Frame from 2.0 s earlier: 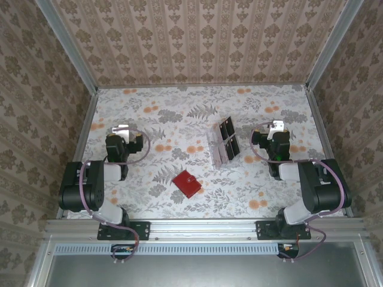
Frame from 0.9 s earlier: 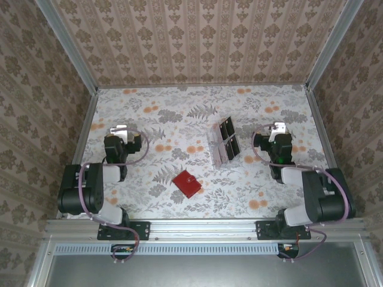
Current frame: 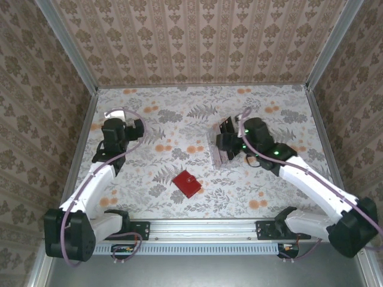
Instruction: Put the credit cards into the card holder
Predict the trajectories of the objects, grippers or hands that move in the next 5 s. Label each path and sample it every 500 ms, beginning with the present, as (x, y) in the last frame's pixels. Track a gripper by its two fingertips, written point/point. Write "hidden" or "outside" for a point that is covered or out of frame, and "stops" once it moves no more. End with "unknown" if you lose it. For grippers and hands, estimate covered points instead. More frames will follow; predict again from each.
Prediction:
clear acrylic card stand: (223, 143) (223, 143) (228, 142) (232, 141) (241, 140) (249, 139) stops
black credit card: (229, 150) hidden hidden hidden hidden hidden hidden (256, 147) stops
robot's left gripper: (114, 124)/(136, 120) (118, 138)/(139, 130) (121, 141)/(142, 132) (123, 141)/(144, 133) (127, 141)/(149, 135) (131, 142)/(152, 137) (126, 150)/(148, 144) (125, 157)/(146, 150) stops
robot's right gripper: (219, 137)/(236, 136) (190, 157)/(205, 156) (187, 151)/(202, 150) (199, 145)/(214, 145) (216, 142)/(231, 143) (202, 143)/(217, 141) (193, 176)/(203, 170) (187, 180)/(197, 173) (188, 181)/(195, 175) (191, 177)/(196, 173) (191, 176)/(198, 171)

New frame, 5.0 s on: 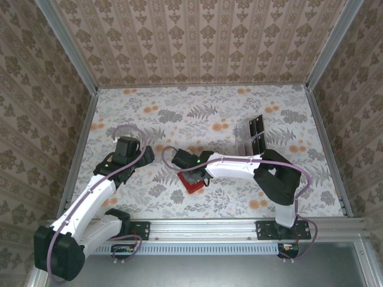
red card holder: (191, 180) (191, 180) (191, 180) (191, 180) (190, 177) (189, 173) (188, 170) (189, 169) (190, 169) stops
robot's left gripper: (126, 159)/(147, 152) (127, 159)/(148, 152) (127, 158)/(148, 151) (127, 158)/(148, 151) (131, 160)/(151, 153) (148, 162)/(165, 154) (161, 163)/(173, 156) (171, 164)/(181, 159) (181, 158)/(182, 158) (180, 156)/(181, 155) (180, 155)/(181, 155)
robot's right gripper: (191, 176)/(198, 171) (192, 177)/(199, 173) (191, 179)/(199, 173) (193, 177)/(198, 174) (196, 174)/(196, 174) (193, 169)/(194, 169) (192, 166)/(192, 166) (192, 165)/(192, 165) (195, 166)/(196, 166) (203, 164)/(206, 164) (201, 165)/(209, 164)

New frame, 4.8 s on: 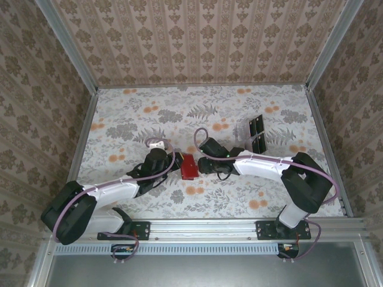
red card holder: (189, 167) (189, 166) (189, 166) (189, 165) (189, 166) (189, 165) (191, 171) (195, 170) stops
robot's left gripper: (180, 155)/(181, 155) (180, 154)/(181, 154) (180, 154)/(181, 154) (180, 153)/(180, 152) (165, 158)/(178, 151) (156, 161)/(172, 155) (155, 164)/(172, 159) (160, 165)/(177, 162) (164, 167)/(179, 164) (171, 161)/(182, 158) (172, 164)/(182, 161)
robot's right gripper: (202, 166)/(209, 165) (200, 164)/(208, 164) (197, 165)/(202, 165) (200, 165)/(200, 165) (199, 160)/(200, 160) (191, 158)/(191, 158) (215, 169)/(215, 169) (220, 171)/(220, 171) stops

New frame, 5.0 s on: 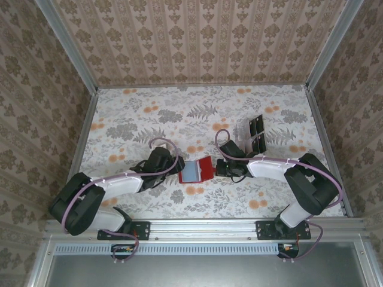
robot's left gripper: (172, 164)/(182, 161) (177, 165)/(186, 162) (179, 162)/(186, 160) (179, 161)/(184, 159) (179, 159)/(181, 158) (181, 158)/(182, 158) (189, 153)/(190, 153) (187, 156)/(187, 156) (181, 160)/(181, 160) (173, 167)/(177, 167) (166, 161)/(181, 162)
robot's right gripper: (219, 170)/(220, 170) (219, 170)/(219, 170) (218, 170)/(218, 170) (218, 170)/(218, 170) (218, 170)/(218, 170) (217, 169)/(217, 169) (212, 168)/(218, 169) (217, 160)/(225, 161) (201, 169)/(206, 169) (199, 169)/(204, 169) (199, 167)/(206, 167)

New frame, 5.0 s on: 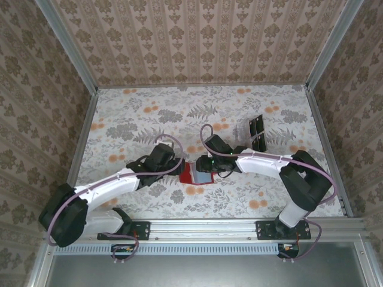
red card holder: (197, 173) (196, 173) (196, 173) (193, 173) (191, 173) (189, 173) stops
robot's left gripper: (166, 161)/(181, 162) (163, 171)/(179, 173) (160, 174)/(175, 176) (158, 170)/(173, 171) (155, 167)/(172, 168) (165, 173)/(182, 177) (169, 170)/(185, 175) (167, 171)/(182, 175) (167, 172)/(182, 175) (165, 169)/(182, 173) (157, 165)/(175, 167)
robot's right gripper: (199, 167)/(206, 167) (199, 168)/(206, 167) (197, 170)/(205, 169) (188, 168)/(195, 169) (184, 168)/(192, 170) (182, 166)/(190, 169) (182, 166)/(189, 169) (183, 165)/(192, 168) (186, 164)/(195, 167) (183, 164)/(191, 167) (172, 162)/(181, 164)

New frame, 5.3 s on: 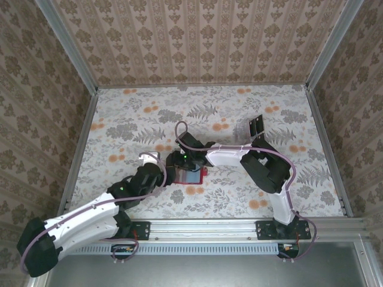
black credit card: hidden hidden (256, 147) (256, 147) (256, 147) (249, 147) (242, 147) (236, 147) (227, 146) (203, 158) (188, 170)
robot's left gripper: (153, 167)/(171, 167) (152, 168)/(171, 169) (151, 162)/(172, 163) (148, 162)/(169, 162) (147, 163)/(168, 164) (147, 163)/(168, 163) (147, 163)/(168, 164) (148, 164)/(169, 164) (148, 164)/(169, 165) (143, 162)/(165, 162) (142, 162)/(164, 162)
robot's right gripper: (168, 165)/(178, 167) (170, 159)/(179, 160) (216, 138)/(226, 139) (235, 143)/(243, 142) (239, 152)/(246, 151) (239, 153)/(246, 153) (241, 152)/(245, 152) (241, 151)/(241, 151) (236, 141)/(237, 141) (193, 161)/(194, 161) (188, 165)/(189, 165)

